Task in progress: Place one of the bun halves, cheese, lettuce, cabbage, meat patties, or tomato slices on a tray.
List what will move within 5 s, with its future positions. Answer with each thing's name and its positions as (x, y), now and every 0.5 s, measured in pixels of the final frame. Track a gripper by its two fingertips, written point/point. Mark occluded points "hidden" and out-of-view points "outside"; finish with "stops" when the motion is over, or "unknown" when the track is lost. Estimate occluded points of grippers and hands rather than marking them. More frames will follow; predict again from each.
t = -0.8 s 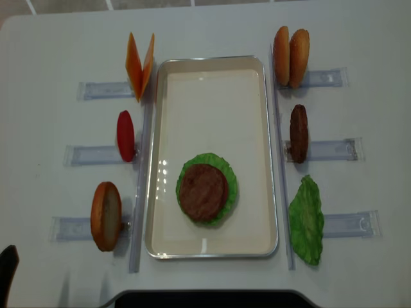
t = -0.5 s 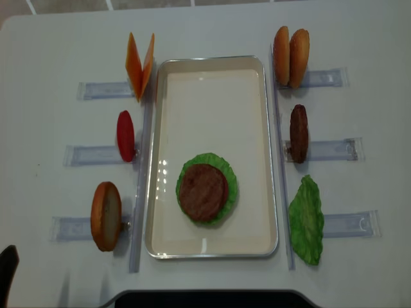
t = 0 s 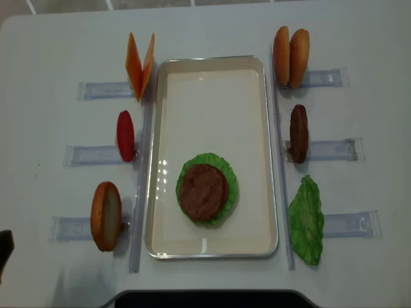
orange cheese slice: (147, 66) (147, 66) (147, 66) (147, 66) (147, 66) (147, 66) (147, 66) (147, 66) (147, 66) (156, 71) (168, 77)
black gripper: (0, 240)/(12, 239) (1, 166)/(28, 164) (27, 83)/(63, 82) (55, 38)/(92, 36) (86, 30)/(122, 27) (123, 31)/(159, 31) (130, 41)/(166, 43) (135, 58)/(168, 62) (143, 67)/(164, 70) (154, 71)/(167, 73) (165, 75)/(173, 76)

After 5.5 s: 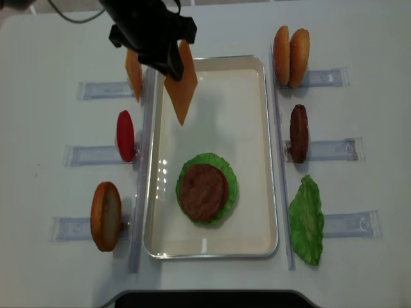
orange cheese slice: (181, 83) (202, 147) (206, 175) (205, 181) (204, 184) (201, 186) (197, 193) stops
black gripper: (176, 79)/(180, 79) (196, 148)/(199, 144) (200, 179)/(202, 173) (199, 185)/(202, 180) (198, 188)/(200, 182) (193, 187)/(194, 184) (183, 170)/(178, 175) (157, 116)/(149, 120) (62, 107)/(91, 109) (10, 147)/(55, 145) (5, 225)/(45, 223)

